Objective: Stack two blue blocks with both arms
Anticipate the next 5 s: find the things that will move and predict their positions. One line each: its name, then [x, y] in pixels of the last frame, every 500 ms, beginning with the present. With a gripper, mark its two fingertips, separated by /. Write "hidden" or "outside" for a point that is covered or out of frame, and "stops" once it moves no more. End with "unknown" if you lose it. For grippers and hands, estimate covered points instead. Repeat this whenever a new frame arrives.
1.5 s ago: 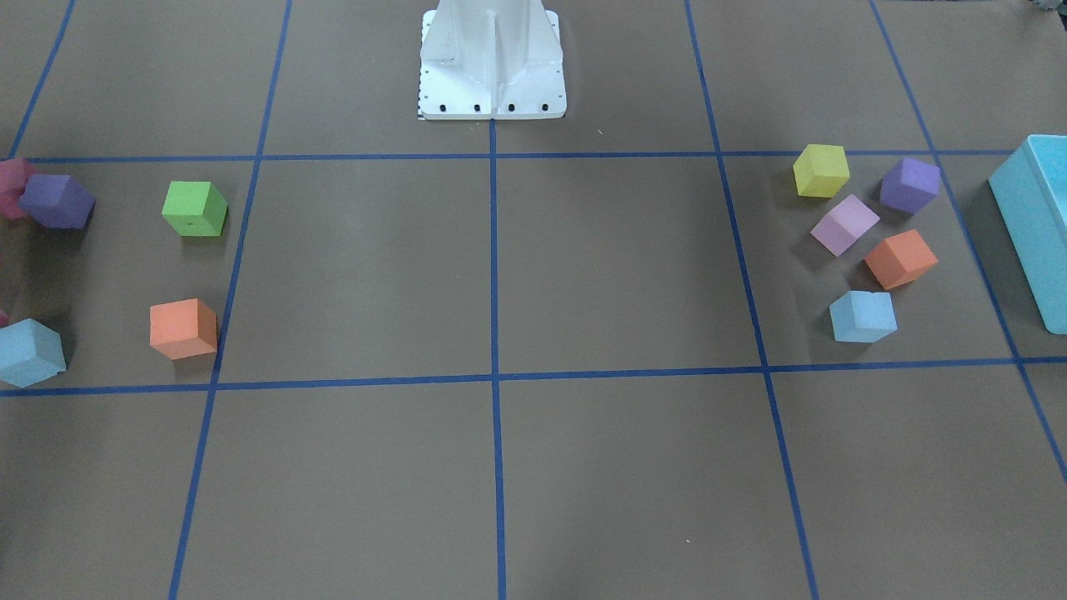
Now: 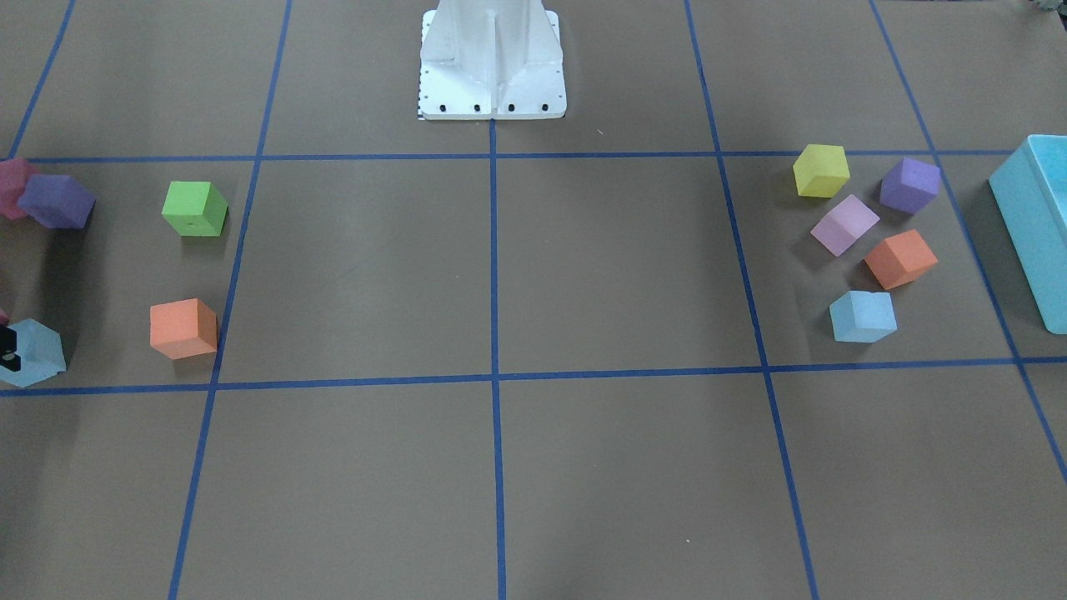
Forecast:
light blue block: [28, 353] [28, 353] [28, 353] [32, 353] [39, 353] [82, 342] [219, 301] [353, 262] [411, 260] [465, 259] [476, 262]
robot's left gripper: outside outside outside outside outside outside [1041, 291]/[975, 287] [939, 319]/[876, 309] [913, 326]/[851, 316] stops
robot's right gripper: [22, 367]/outside [45, 360]/outside [59, 350]/outside [64, 350]/[1, 368] [64, 354]/[22, 367] [83, 345]/[38, 358] [228, 298]/[182, 304] [375, 265]/[336, 266] [448, 262]/[412, 261] [487, 265]/[454, 263] [495, 271]/[462, 269]

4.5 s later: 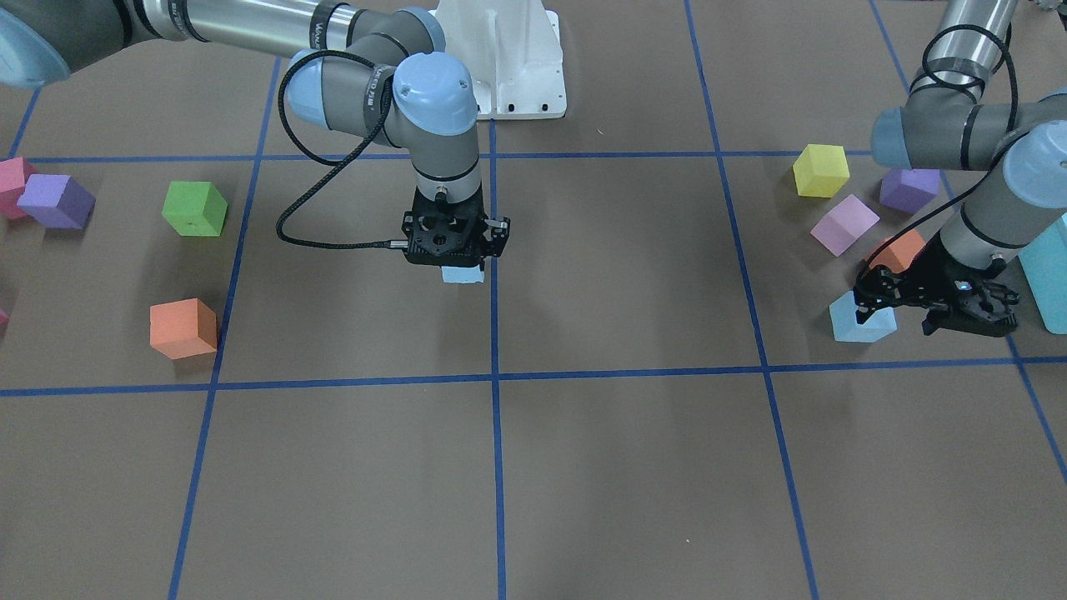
light blue block: [464, 258] [475, 261] [482, 267] [482, 277] stops
light blue block: [862, 317] [862, 317] [862, 317] [862, 317] [860, 318] [831, 317] [729, 308] [630, 274] [530, 240] [491, 236] [486, 246]
robot's left gripper: [922, 330]/[861, 317] [918, 329]/[859, 317] [905, 326]/[846, 315] [895, 324]/[838, 314] [886, 323]/[835, 314] [847, 326]/[811, 319] [731, 305]/[693, 303] [591, 247]/[553, 249] [519, 226]/[482, 228] [509, 233]/[473, 235] [510, 243]/[473, 245]
robot's right gripper: [485, 266]/[452, 264] [495, 270]/[462, 268] [503, 271]/[464, 269] [515, 276]/[455, 274] [511, 282]/[449, 280] [448, 303]/[381, 303] [288, 341]/[215, 346] [120, 371]/[38, 377] [23, 381]/outside [14, 377]/outside [14, 377]/outside

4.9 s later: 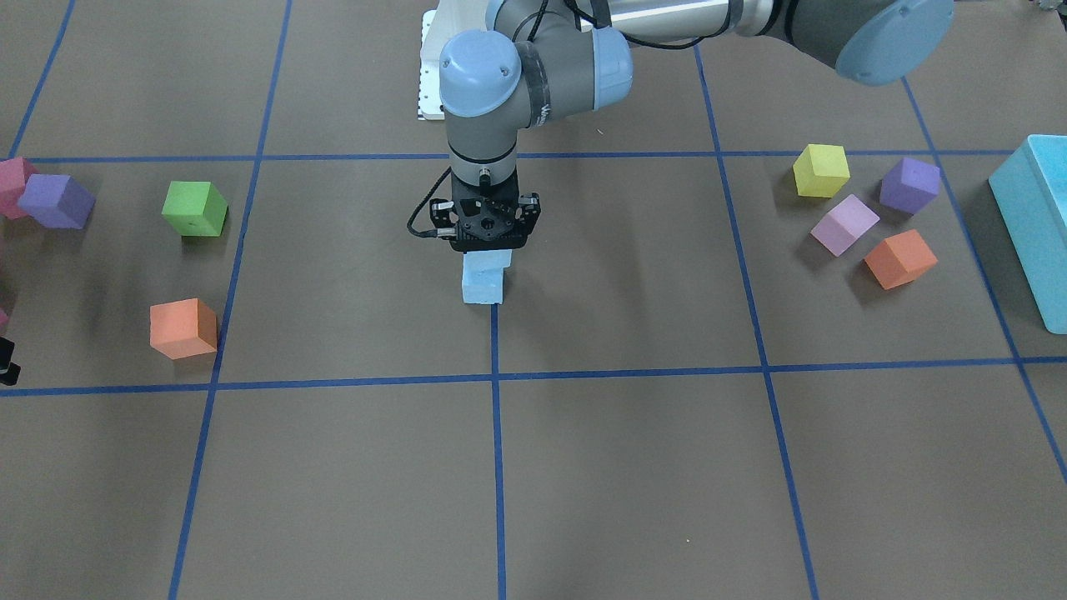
robot's left gripper: [511, 242]/[474, 243] [509, 247]/[472, 248] [511, 247]/[467, 249] [530, 258]/[467, 259] [700, 337]/[625, 333] [979, 353]/[898, 339] outside outside outside outside outside
robot's right gripper: [14, 377]/outside [14, 377]/outside [14, 377]/outside [13, 377]/outside [12, 374]/outside [10, 374]/outside outside outside outside outside outside

